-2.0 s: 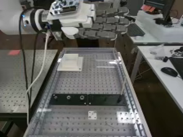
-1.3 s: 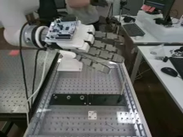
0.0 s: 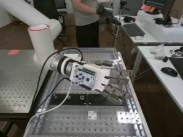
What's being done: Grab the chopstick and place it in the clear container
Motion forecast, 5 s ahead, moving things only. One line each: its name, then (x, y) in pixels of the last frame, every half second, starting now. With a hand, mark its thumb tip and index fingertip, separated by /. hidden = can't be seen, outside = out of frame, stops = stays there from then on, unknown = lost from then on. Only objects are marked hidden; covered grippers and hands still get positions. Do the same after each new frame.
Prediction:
light wooden chopstick: (123, 87) (123, 87) (123, 87) (123, 87) (123, 87) (123, 87) (123, 87) (123, 87) (123, 88) (123, 88) (123, 80)
white and grey robot hand: (112, 64)/(132, 73) (115, 68)/(132, 75) (118, 72)/(133, 78) (120, 77)/(133, 81) (121, 75)/(134, 79) (122, 77)/(130, 81) (123, 79)/(130, 82) (123, 81)/(128, 83) (123, 82)/(127, 83) (122, 84)/(125, 83) (122, 76)/(126, 75)
gloved human hand: (115, 18)/(119, 23) (115, 18)/(119, 23) (115, 18)/(119, 23) (115, 18)/(119, 22) (115, 19)/(120, 23) (115, 19)/(119, 22) (116, 19)/(119, 22) (116, 19)/(119, 22) (116, 20)/(119, 22) (116, 20)/(118, 22) (115, 14)/(117, 16)

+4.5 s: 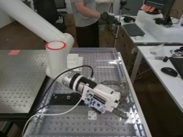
light wooden chopstick: (123, 88) (123, 80) (123, 71) (124, 64) hidden hidden hidden hidden hidden hidden hidden
white and grey robot hand: (122, 84)/(125, 83) (122, 76)/(126, 75) (122, 68)/(127, 68) (119, 56)/(125, 56) (109, 34)/(113, 33) (106, 32)/(110, 31) (103, 42)/(107, 42) (101, 49)/(105, 50) (101, 52)/(105, 53) (102, 52)/(105, 53) (103, 51)/(106, 53)
gloved human hand: (116, 20)/(118, 22) (115, 14)/(117, 16) (113, 8)/(115, 10) (110, 3)/(112, 5) (106, 1)/(108, 3) (105, 1)/(106, 3) (104, 4)/(105, 6) (105, 6)/(105, 9) stops

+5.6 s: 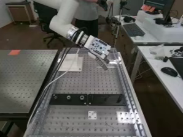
white and grey robot hand: (104, 50)/(108, 52) (106, 48)/(115, 53) (107, 35)/(123, 42) (105, 21)/(122, 27) (101, 11)/(117, 15) (108, 8)/(124, 10) (114, 4)/(130, 6) (115, 4)/(132, 5) (115, 4)/(132, 6) (116, 5)/(132, 6) (116, 3)/(133, 4)
gloved human hand: (106, 7)/(107, 9) (108, 4)/(110, 8) (108, 0)/(112, 3) outside outside outside outside outside outside outside outside

